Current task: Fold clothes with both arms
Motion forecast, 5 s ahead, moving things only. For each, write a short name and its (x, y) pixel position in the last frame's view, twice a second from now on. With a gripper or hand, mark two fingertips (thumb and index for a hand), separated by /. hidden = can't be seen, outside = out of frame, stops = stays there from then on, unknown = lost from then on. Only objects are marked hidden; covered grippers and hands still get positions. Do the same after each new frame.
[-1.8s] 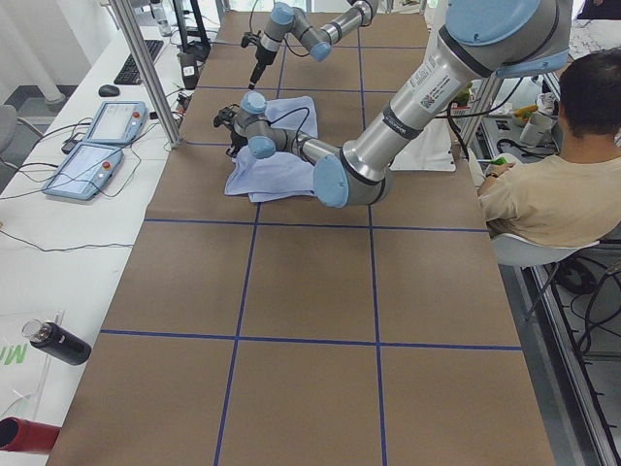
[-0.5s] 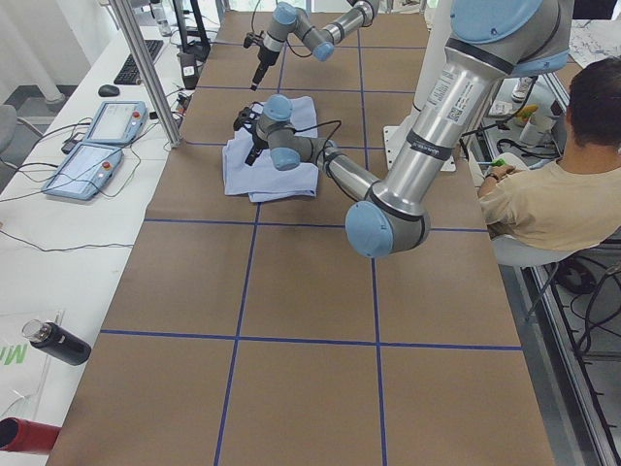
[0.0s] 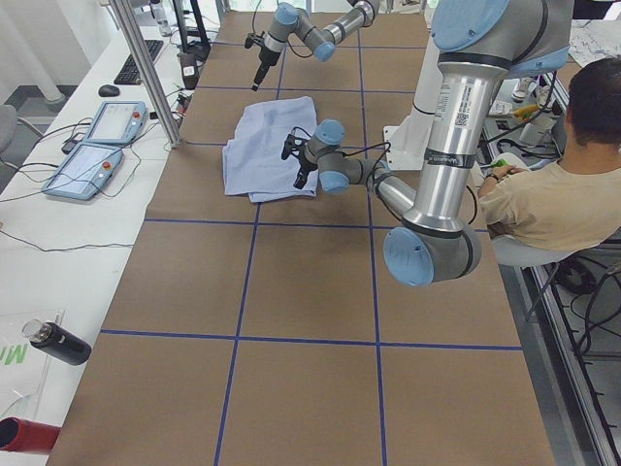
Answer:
light blue shirt: (272, 151) (272, 151) (271, 152) (269, 155) (266, 159) (256, 164) (242, 171) stops
robot's left gripper: (295, 185)/(301, 165) (309, 192)/(313, 173) (311, 194)/(315, 178) (313, 186)/(314, 184) (301, 201)/(301, 201) (224, 217)/(224, 217) (182, 196)/(183, 196) (188, 183)/(199, 170) (224, 180)/(234, 159) (286, 179)/(286, 156) (311, 188)/(303, 168)
robot's right gripper: (255, 92)/(260, 83) (255, 91)/(260, 83) (255, 91)/(260, 83) (255, 91)/(260, 83) (255, 92)/(260, 83) (255, 92)/(260, 83) (255, 92)/(260, 83) (259, 100)/(265, 92) (272, 118)/(281, 111) (280, 127)/(289, 119) (281, 127)/(289, 119)

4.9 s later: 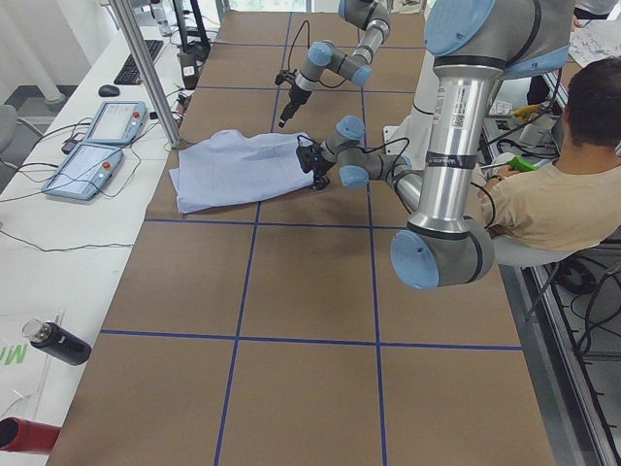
robot's left gripper: (310, 188)/(303, 167) (316, 182)/(308, 167) (314, 176)/(313, 176) stops
robot's right gripper: (281, 127)/(289, 119) (281, 127)/(289, 119) (282, 128)/(290, 120) (287, 134)/(298, 129) (293, 141)/(304, 138) (296, 145)/(307, 141) (296, 148)/(305, 145) (297, 148)/(302, 146) (299, 143)/(306, 138) (306, 145)/(316, 138) (306, 146)/(315, 141)

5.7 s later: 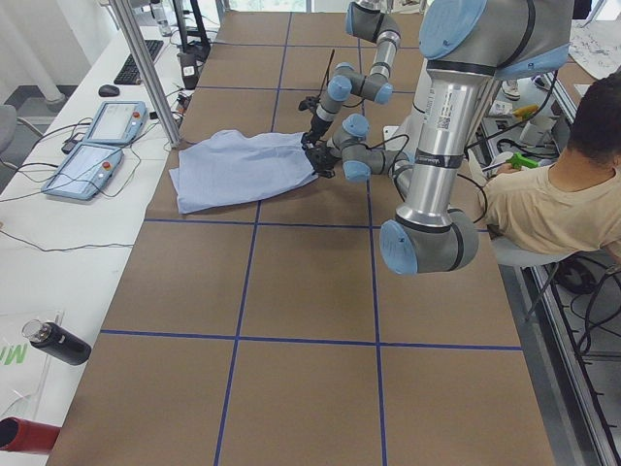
light blue shirt: (242, 171) (242, 171) (242, 171) (242, 170) (255, 165) (283, 154) (289, 152) (291, 152) (282, 156) (272, 161) (265, 162)
robot's left gripper: (313, 174)/(313, 173) (313, 174)/(313, 173) (313, 173)/(313, 173) (314, 166)/(314, 165) (319, 152)/(319, 151) (334, 137)/(334, 136) (344, 124)/(344, 124) (333, 123)/(333, 122) (300, 127)/(300, 126) (266, 143)/(265, 143) (245, 162)/(245, 162)
robot's right gripper: (304, 150)/(313, 145) (303, 150)/(310, 146) (303, 150)/(306, 148) (299, 148)/(300, 148) (310, 129)/(310, 129) (339, 115)/(340, 115) (350, 105)/(351, 105) (331, 104)/(331, 104) (305, 103)/(305, 103) (278, 121)/(278, 121) (262, 128)/(263, 128)

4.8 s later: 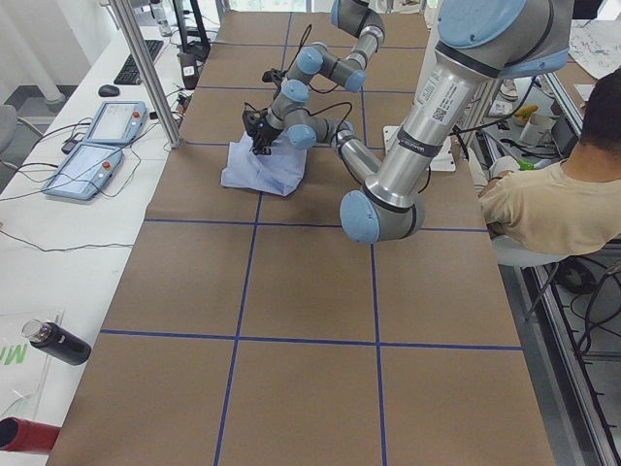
seated person's left hand: (515, 173)/(509, 169) (515, 166)/(507, 162) (514, 159)/(505, 155) (515, 161)/(506, 157) (514, 162)/(506, 157) (513, 162)/(506, 157) (514, 163)/(507, 159) stops
robot's left gripper: (251, 155)/(251, 155) (242, 171)/(242, 170) (237, 169)/(237, 168) (235, 166)/(235, 155) (244, 174)/(251, 154) (245, 205)/(260, 186) (237, 284)/(258, 260) (262, 347)/(278, 313) (282, 364)/(293, 327) (292, 372)/(301, 334) (297, 368)/(302, 330)
robot's right gripper: (265, 128)/(266, 128) (260, 130)/(261, 130) (257, 133)/(258, 133) (245, 127)/(255, 121) (252, 93)/(261, 82) (273, 44)/(276, 34) (294, 11)/(292, 1) (322, 0)/outside (323, 7)/outside (321, 14)/(320, 4) (321, 14)/(320, 5)

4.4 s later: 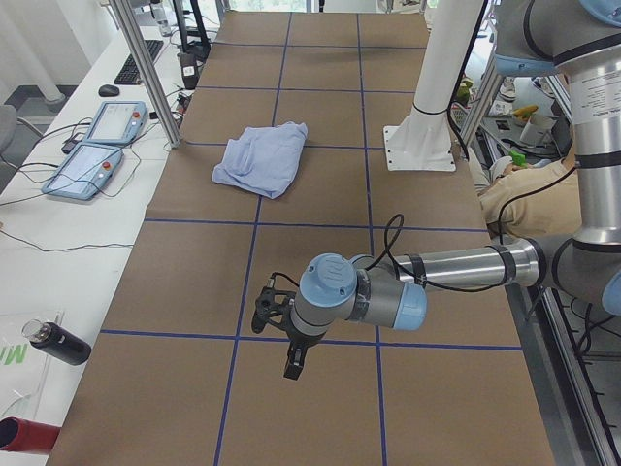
robot's left gripper: (290, 369)/(299, 331) (297, 372)/(303, 334) (295, 342)/(299, 306) (292, 332)/(297, 298) (291, 331)/(296, 297) (290, 331)/(296, 297) (290, 331)/(296, 296) (292, 333)/(297, 298) (294, 337)/(300, 302) stops

